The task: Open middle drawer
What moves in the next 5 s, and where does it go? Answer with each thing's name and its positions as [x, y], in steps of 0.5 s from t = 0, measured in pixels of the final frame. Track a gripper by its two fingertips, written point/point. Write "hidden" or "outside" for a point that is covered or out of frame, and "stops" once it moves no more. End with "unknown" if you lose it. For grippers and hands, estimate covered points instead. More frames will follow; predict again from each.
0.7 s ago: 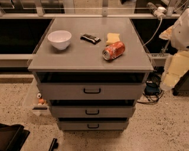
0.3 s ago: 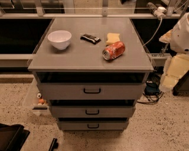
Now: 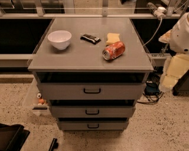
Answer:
white gripper with yellow fingers: [164, 90]/[159, 40] [153, 111]/[154, 66] [144, 123]/[147, 83] [134, 130]/[138, 94] [127, 133]/[132, 102] [120, 134]/[128, 107] [113, 134]/[123, 113] [112, 129]/[123, 109] [111, 124]/[123, 104] [110, 119]/[123, 100] [110, 118]/[124, 100]

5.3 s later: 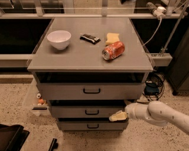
gray drawer with black handle: [92, 108] [92, 108] [92, 108] [92, 108] [92, 108] [92, 108] [92, 112] [92, 115] [92, 115] [92, 117] [92, 119]
white gripper with yellow fingers: [110, 119]/[124, 100] [108, 120]/[123, 102] [107, 120]/[121, 102] [106, 120]/[120, 101] [105, 119]/[118, 101] [107, 120]/[120, 101] [113, 123]/[125, 106] [117, 128]/[129, 111] [116, 129]/[129, 112] [117, 131]/[129, 114] [119, 133]/[131, 118]

